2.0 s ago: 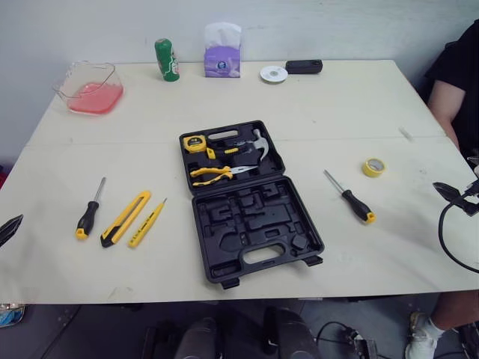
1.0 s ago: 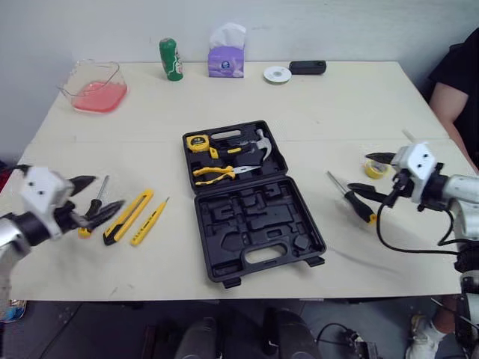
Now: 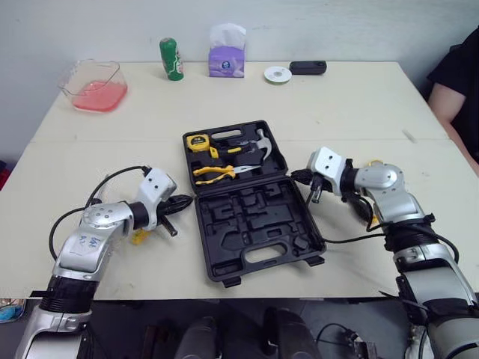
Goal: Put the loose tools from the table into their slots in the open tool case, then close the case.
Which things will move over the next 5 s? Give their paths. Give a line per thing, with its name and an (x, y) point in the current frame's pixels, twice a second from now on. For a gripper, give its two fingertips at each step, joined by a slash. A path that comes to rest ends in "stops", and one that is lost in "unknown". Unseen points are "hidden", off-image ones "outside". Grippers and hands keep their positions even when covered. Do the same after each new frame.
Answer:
black tool case: (249, 200) (255, 207) (261, 214) (264, 220) (263, 223) (262, 223) (260, 223) stops
black and yellow flathead screwdriver: hidden hidden hidden (103, 203) (101, 203) (101, 204) (99, 206) (94, 208) stops
black and yellow Phillips screwdriver: (355, 200) (359, 202) (363, 204) (366, 205) hidden (363, 203) (360, 203) (356, 201) stops
yellow voltage tester pen: (150, 223) (153, 221) (157, 218) (159, 217) (157, 218) (157, 219) (154, 221) (150, 223) stops
left gripper: (192, 197)/(193, 200) (200, 198)/(200, 201) (207, 198)/(207, 203) (211, 201)/(210, 206) (183, 195)/(187, 202) (98, 192)/(104, 200) (28, 209)/(29, 212) outside (19, 223)/(22, 225) (54, 215)/(77, 217) (70, 215)/(97, 216)
right gripper: (291, 174)/(290, 177) (299, 183)/(298, 187) (306, 193)/(307, 197) (310, 201)/(310, 205) (331, 199)/(328, 207) (395, 200)/(390, 208) (445, 204)/(436, 211) (449, 188)/(422, 206) (411, 165)/(382, 192) (340, 165)/(324, 205) (309, 166)/(299, 212)

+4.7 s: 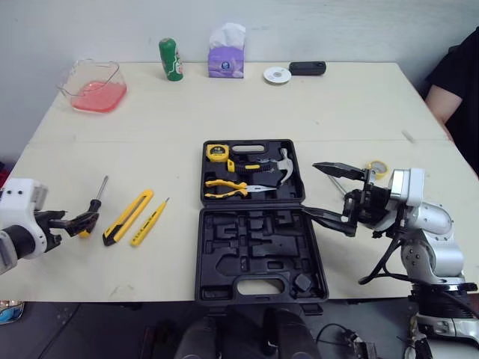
black and yellow flathead screwdriver: (93, 209) (91, 210) (89, 210) (114, 197) (180, 165) (235, 195) (248, 209) (247, 215) stops
black and yellow Phillips screwdriver: (355, 200) (354, 200) (353, 200) (354, 201) (358, 203) (362, 203) (364, 204) stops
yellow voltage tester pen: (149, 224) (148, 224) (147, 224) (148, 224) (152, 222) (155, 220) (158, 218) (159, 217) hidden hidden (158, 217)
left gripper: (68, 212)/(99, 214) (72, 216)/(96, 218) (76, 220)/(94, 222) (103, 208)/(115, 213) (168, 171)/(171, 186) (222, 194)/(217, 209) (233, 204)/(231, 218) (234, 209)/(231, 222) (236, 210)/(232, 224) (238, 209)/(234, 226) (247, 202)/(242, 225)
right gripper: (312, 165)/(301, 210) (306, 167)/(297, 213) (301, 169)/(293, 216) (308, 172)/(301, 219) (334, 177)/(324, 221) (351, 185)/(339, 228) (347, 187)/(334, 230) (345, 187)/(332, 230) (341, 186)/(329, 229) (342, 184)/(330, 228) (345, 181)/(333, 224)

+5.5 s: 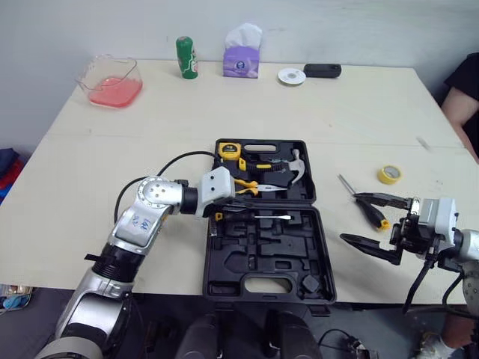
left gripper: (256, 204)/(254, 210) (255, 211)/(253, 215) (254, 215)/(253, 219) (241, 207)/(242, 216) (159, 169)/(176, 199) (44, 213)/(79, 227) (83, 210)/(112, 232) (158, 194)/(176, 229) (216, 193)/(222, 236) (223, 199)/(229, 243) (223, 200)/(231, 246)
right gripper: (353, 195)/(340, 236) (363, 199)/(348, 239) (366, 201)/(350, 239) (375, 197)/(355, 233) (437, 184)/(401, 208) (474, 216)/(437, 229) (449, 218)/(415, 231) (411, 209)/(382, 224) (386, 208)/(361, 223) (379, 211)/(360, 223) (373, 209)/(358, 219)

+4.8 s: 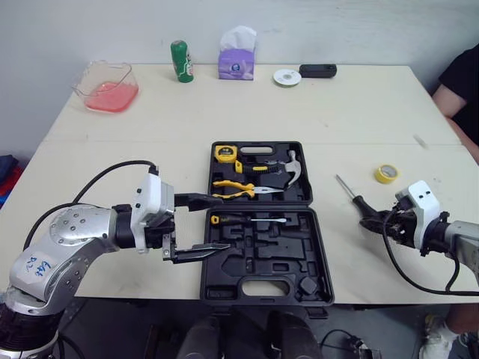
black and yellow Phillips screwdriver: (363, 204) (358, 198) (308, 203) (289, 224) (279, 232) (276, 231) (275, 232) stops
left gripper: (224, 200)/(231, 245) (223, 200)/(230, 248) (205, 211)/(210, 256) (198, 217)/(202, 262) (195, 221)/(200, 266) (196, 224)/(201, 269) (196, 225)/(201, 269) (195, 220)/(201, 264) (194, 220)/(200, 263) (192, 222)/(198, 264) (190, 223)/(197, 265)
right gripper: (375, 212)/(359, 222) (370, 203)/(357, 213) (326, 198)/(323, 217) (306, 218)/(306, 235) (296, 226)/(297, 241) (293, 225)/(293, 240) (289, 219)/(291, 243) (286, 203)/(280, 236) (279, 207)/(274, 234) (272, 217)/(269, 234) (264, 227)/(264, 234)

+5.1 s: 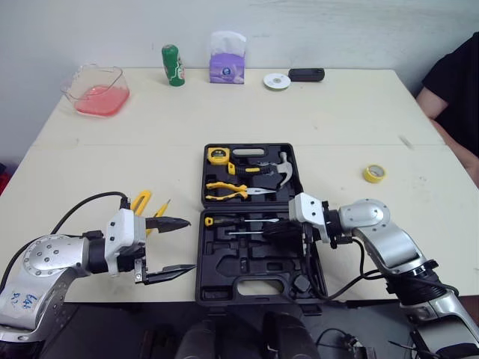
yellow voltage tester pen: (151, 224) (153, 223) (151, 225) (146, 228) (146, 227) (148, 225) (150, 223) (153, 222) (157, 220) (159, 220) (163, 211)
left gripper: (190, 224)/(197, 266) (142, 207)/(157, 244) (49, 229)/(56, 237) (11, 243)/(14, 245) (44, 236)/(55, 242) (91, 226)/(112, 235) (129, 218)/(159, 230) (137, 220)/(166, 231) (144, 221)/(173, 232) (152, 222)/(167, 229) (157, 215)/(165, 220)
right gripper: (263, 229)/(263, 234) (306, 192)/(302, 210) (422, 181)/(397, 206) (446, 188)/(417, 213) (401, 189)/(381, 221) (346, 187)/(337, 229) (302, 186)/(302, 235) (300, 188)/(300, 237) (299, 189)/(299, 238) (298, 190)/(298, 239) (302, 193)/(301, 241)

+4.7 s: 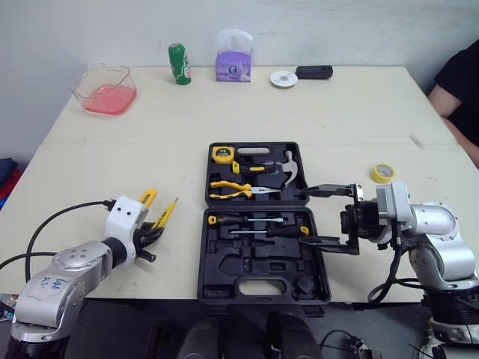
yellow voltage tester pen: (162, 221) (164, 205) (229, 218) (237, 245) (240, 242) stops
left gripper: (156, 224)/(164, 228) (157, 209)/(165, 215) (222, 214)/(215, 232) (230, 236)/(226, 252) (233, 234)/(230, 250) (237, 232)/(234, 248) (242, 223)/(239, 244) (247, 215)/(243, 241) (247, 236)/(244, 241) stops
right gripper: (299, 191)/(298, 239) (304, 194)/(304, 242) (325, 202)/(322, 247) (328, 213)/(326, 259) (327, 215)/(325, 261) (327, 217)/(325, 263) (325, 213)/(323, 258) (324, 209)/(321, 252) (325, 213)/(322, 257) stops

